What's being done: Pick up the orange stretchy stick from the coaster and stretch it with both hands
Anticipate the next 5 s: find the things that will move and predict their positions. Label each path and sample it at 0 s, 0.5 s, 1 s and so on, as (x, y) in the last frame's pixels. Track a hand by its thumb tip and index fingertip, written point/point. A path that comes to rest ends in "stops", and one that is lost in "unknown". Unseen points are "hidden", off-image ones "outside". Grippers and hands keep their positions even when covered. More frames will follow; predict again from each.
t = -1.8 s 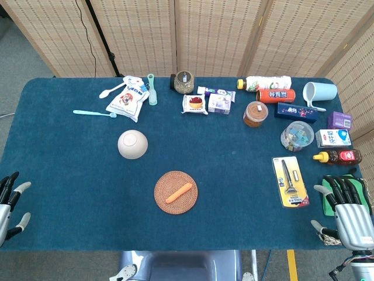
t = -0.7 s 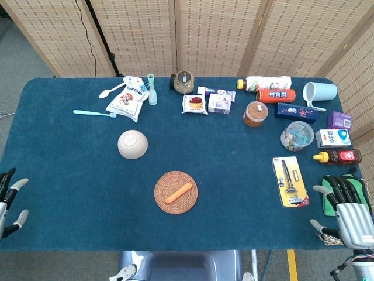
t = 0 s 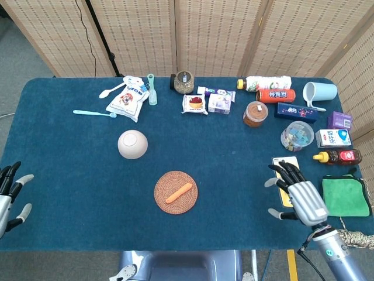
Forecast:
orange stretchy stick: (179, 193) (179, 193) (179, 193) (179, 193) (179, 193) (179, 193) (179, 193) (178, 194) (179, 192) (181, 186) (183, 183)
left hand: (30, 204)/(33, 176) (38, 197)/(43, 169) (41, 194)/(47, 166) (40, 196)/(45, 168) (35, 197)/(40, 169) (33, 198)/(38, 170) (29, 199)/(34, 171) (27, 200)/(31, 171) (29, 199)/(33, 172) (54, 194)/(62, 170) (85, 188)/(96, 169)
right hand: (269, 210)/(265, 185) (237, 194)/(230, 182) (221, 191)/(216, 182) (205, 190)/(198, 180) (194, 188)/(186, 179) (190, 190)/(182, 181) (189, 192)/(182, 183) (188, 192)/(182, 185) (188, 191)/(183, 184) (192, 187)/(188, 179) (194, 186)/(191, 178)

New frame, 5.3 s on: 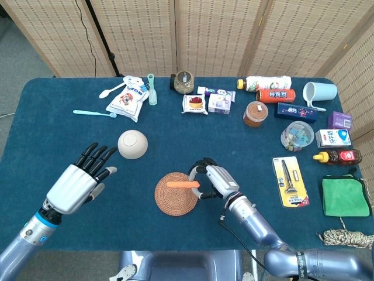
orange stretchy stick: (183, 184) (173, 186) (169, 184) (168, 184) (168, 186) (168, 188) (168, 188) (169, 188) (169, 187) (168, 183) (164, 177)
left hand: (103, 185)/(116, 170) (129, 187)/(142, 175) (145, 190)/(157, 180) (158, 189)/(167, 179) (159, 189)/(170, 178) (160, 190)/(169, 181) (160, 191)/(168, 182) (160, 191)/(166, 183) (157, 189)/(163, 181) (148, 183)/(154, 174) (135, 172)/(138, 163)
right hand: (193, 188)/(191, 180) (183, 191)/(181, 182) (178, 190)/(176, 181) (178, 190)/(176, 181) (177, 192)/(175, 183) (177, 193)/(174, 185) (177, 194)/(175, 186) (179, 194)/(177, 186) (182, 193)/(180, 186) (188, 192)/(186, 185) (195, 190)/(192, 183)

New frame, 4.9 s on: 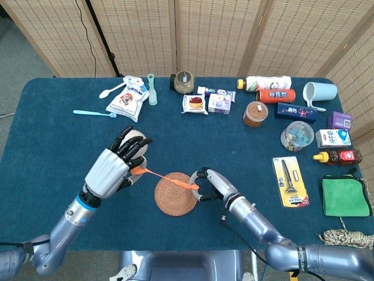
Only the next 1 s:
orange stretchy stick: (165, 179) (156, 170) (150, 164)
left hand: (139, 175)/(143, 166) (119, 158)/(120, 149) (98, 146)/(99, 137)
right hand: (194, 190)/(191, 183) (199, 190)/(196, 183) (205, 190)/(202, 183)

